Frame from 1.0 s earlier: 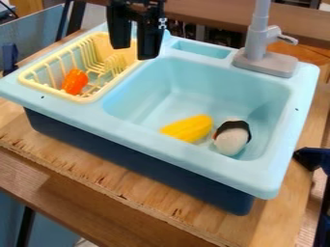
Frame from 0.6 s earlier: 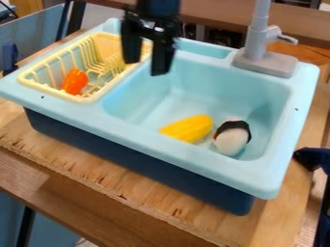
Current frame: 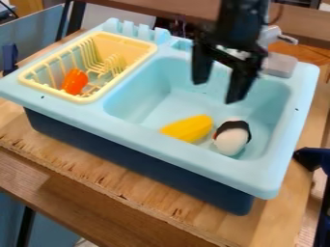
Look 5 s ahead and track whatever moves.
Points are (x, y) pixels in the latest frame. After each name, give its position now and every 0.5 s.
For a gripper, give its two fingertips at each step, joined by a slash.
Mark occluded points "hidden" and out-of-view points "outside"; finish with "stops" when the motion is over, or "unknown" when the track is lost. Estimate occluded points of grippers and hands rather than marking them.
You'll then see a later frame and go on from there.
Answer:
white and black toy sushi: (232, 138) (232, 138) (232, 139) (237, 140) (232, 138) (193, 111) (168, 99) (165, 107) (169, 111) (171, 109) (166, 113)
black robot gripper: (200, 83)/(233, 102) (214, 113)/(252, 129) (219, 129)/(248, 142) (229, 133)/(245, 139) (227, 127)/(238, 129) (188, 100)/(196, 102) (163, 87)/(170, 89) (160, 97)/(167, 99) (168, 99)/(177, 101) (169, 75)/(188, 81) (145, 34)/(179, 45)

